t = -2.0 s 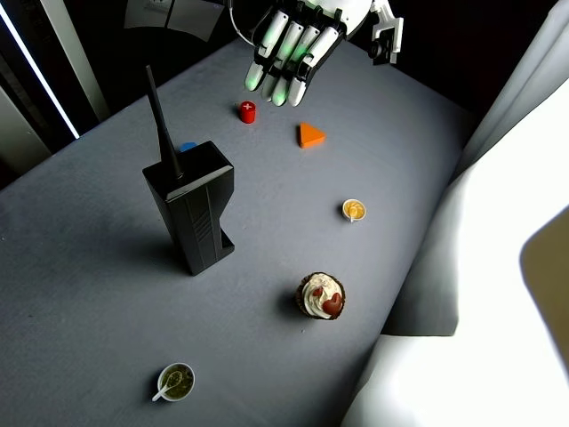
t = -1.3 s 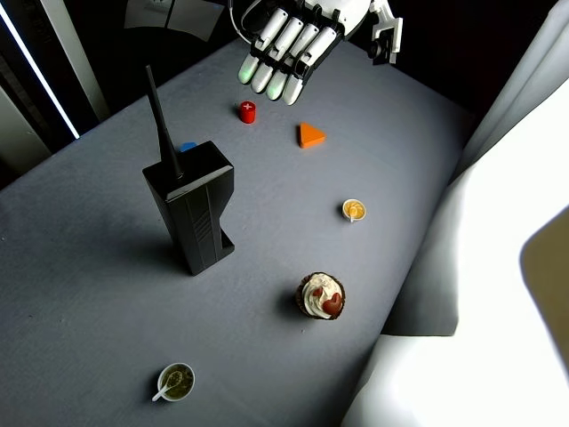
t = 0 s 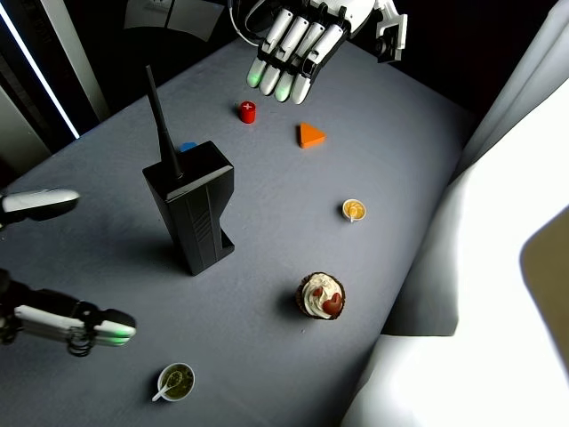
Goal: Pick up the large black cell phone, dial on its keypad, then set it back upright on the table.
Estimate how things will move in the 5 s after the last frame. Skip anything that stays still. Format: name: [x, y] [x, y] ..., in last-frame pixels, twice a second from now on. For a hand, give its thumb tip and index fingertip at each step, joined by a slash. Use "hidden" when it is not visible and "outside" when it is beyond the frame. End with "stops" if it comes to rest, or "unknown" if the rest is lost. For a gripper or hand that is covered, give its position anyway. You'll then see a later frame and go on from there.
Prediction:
large black cell phone: [193, 204] [193, 204] [193, 204] [193, 204] [193, 204] [192, 203] [198, 197] [214, 184] [239, 147] [249, 118] [251, 114]
left robot hand: [78, 197]/[135, 326] [110, 175]/[173, 302] [134, 160]/[201, 288] [154, 155]/[223, 275] [175, 153]/[245, 260] [188, 154]/[250, 227] [192, 153]/[249, 185] [199, 141]/[275, 167] [221, 105]/[303, 125] [232, 77]/[309, 92] [235, 73]/[314, 86]
right robot hand: [273, 53]/[252, 85] [272, 53]/[250, 85] [271, 52]/[249, 84] [271, 52]/[249, 84] [271, 52]/[250, 84] [271, 52]/[249, 83] [272, 52]/[249, 82] [273, 50]/[250, 80] [272, 51]/[259, 79] [277, 53]/[291, 93] [270, 65]/[284, 103]

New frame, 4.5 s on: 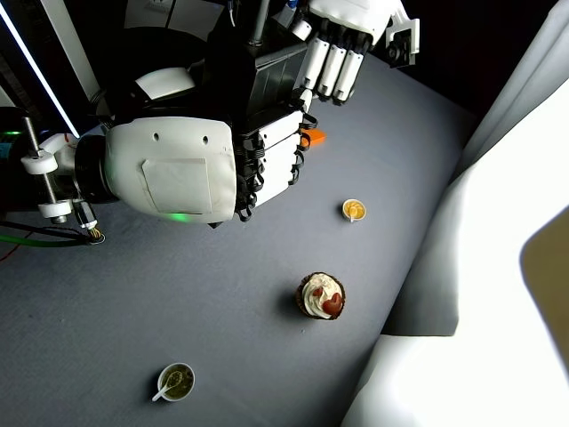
large black cell phone: [249, 118] [251, 114] [253, 110] [254, 107] [255, 109] [256, 110] [252, 122] [244, 150] [234, 167] [233, 179] [235, 193]
left robot hand: [232, 77]/[309, 92] [235, 73]/[314, 86] [238, 68]/[319, 81] [241, 64]/[324, 77] [241, 65]/[325, 77] [242, 66]/[326, 78] [237, 79]/[323, 90] [224, 111]/[315, 120] [214, 131]/[302, 139] [213, 147]/[292, 153] [215, 163]/[287, 171]
right robot hand: [277, 53]/[291, 93] [270, 65]/[284, 103] [263, 76]/[277, 114] [258, 86]/[272, 123] [259, 87]/[272, 125] [259, 87]/[273, 127] [248, 79]/[271, 116] [219, 56]/[265, 85] [202, 49]/[256, 71] [203, 65]/[243, 87] [241, 54]/[245, 99]

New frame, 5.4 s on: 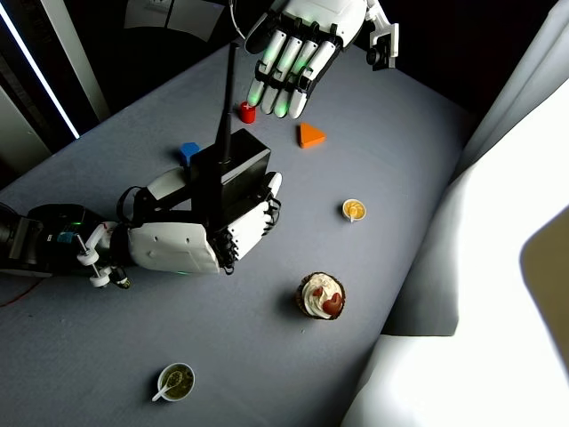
large black cell phone: [228, 197] [222, 197] [219, 201] [212, 203] [209, 205] [207, 206] stops
left robot hand: [209, 167]/[278, 175] [204, 168]/[274, 174] [199, 172]/[270, 180] [190, 176]/[262, 184] [186, 176]/[270, 195] [185, 176]/[283, 209] [178, 174]/[284, 222] [161, 137]/[280, 252] [76, 126]/[201, 256] [15, 145]/[95, 279] [0, 182]/[8, 311]
right robot hand: [252, 52]/[252, 105] [266, 55]/[252, 94] [269, 56]/[254, 92] [269, 55]/[254, 91] [269, 55]/[253, 90] [269, 54]/[253, 90] [269, 54]/[252, 89] [270, 54]/[255, 90] [270, 53]/[253, 89] [271, 51]/[252, 86] [273, 49]/[253, 83]

